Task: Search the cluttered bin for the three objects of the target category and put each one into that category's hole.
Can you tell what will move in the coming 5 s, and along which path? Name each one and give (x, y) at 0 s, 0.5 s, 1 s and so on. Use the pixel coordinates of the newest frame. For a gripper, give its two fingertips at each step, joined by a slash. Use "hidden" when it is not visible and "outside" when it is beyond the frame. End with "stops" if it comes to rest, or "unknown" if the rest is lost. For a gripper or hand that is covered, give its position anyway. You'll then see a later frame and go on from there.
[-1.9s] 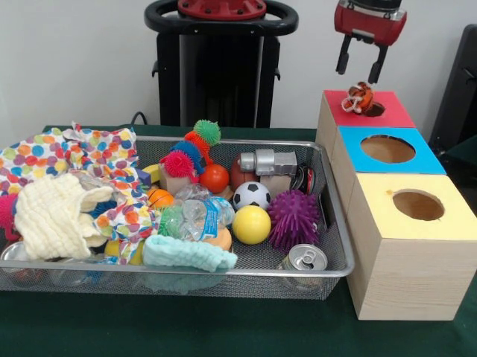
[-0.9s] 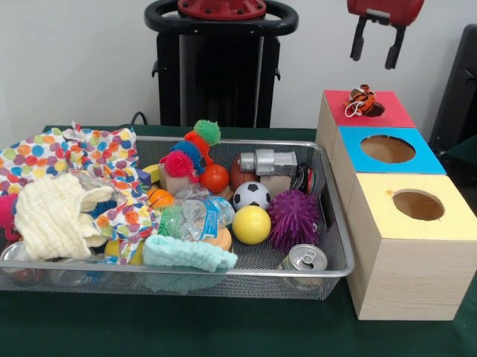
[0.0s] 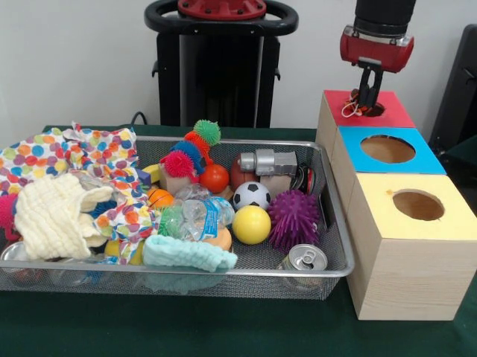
orange striped plush toy: (361, 103) (361, 103) (361, 102) (361, 102) (361, 102) (361, 102) (361, 101) (361, 100) (362, 104) (366, 118) hidden
gripper: (360, 104)/(360, 104) (358, 104)/(358, 104) (360, 96)/(360, 96) (365, 85)/(365, 85) (351, 95)/(351, 95) (349, 98)/(349, 98) (350, 87)/(350, 87) (348, 86)/(348, 86) (354, 93)/(354, 93) (363, 119)/(363, 119) (358, 126)/(358, 126)

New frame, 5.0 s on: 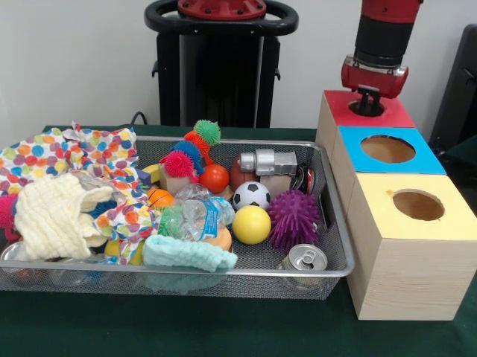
gripper: (358, 126)/(358, 126) (354, 104)/(354, 104) (374, 68)/(374, 68) (381, 55)/(381, 55) (334, 68)/(334, 68) (296, 76)/(296, 76) (298, 78)/(298, 78) (298, 79)/(298, 79) (298, 79)/(298, 79) (303, 93)/(303, 93) (301, 113)/(301, 113)

